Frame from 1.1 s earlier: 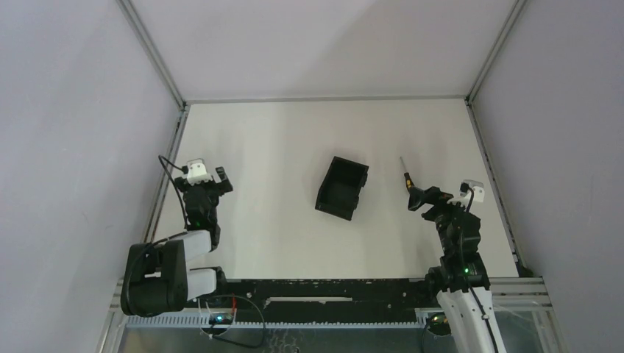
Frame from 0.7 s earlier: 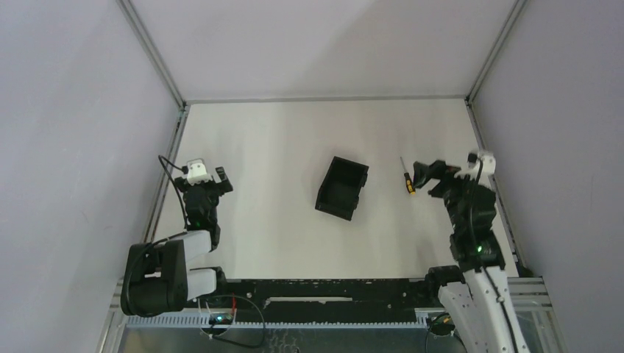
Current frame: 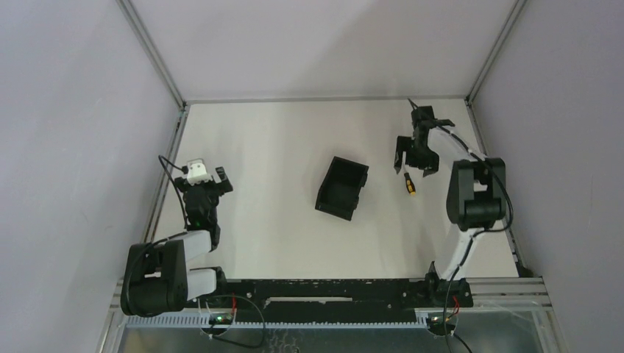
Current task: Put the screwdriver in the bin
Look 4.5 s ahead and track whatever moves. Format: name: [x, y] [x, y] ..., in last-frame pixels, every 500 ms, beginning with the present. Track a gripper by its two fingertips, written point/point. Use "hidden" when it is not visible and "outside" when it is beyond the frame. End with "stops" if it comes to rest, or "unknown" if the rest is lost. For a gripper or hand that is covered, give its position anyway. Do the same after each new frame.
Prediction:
black and yellow screwdriver: [407, 176] [409, 174] [417, 166] [380, 170] [337, 185] [340, 192] stops
right gripper: [397, 173]/[424, 176] [405, 178]/[414, 178] [413, 169]/[422, 169] [376, 172]/[385, 171] [333, 185]/[341, 183] [335, 193]/[346, 192] [335, 188]/[352, 188] [350, 179]/[379, 179] [374, 201]/[404, 203] [382, 216]/[412, 219]

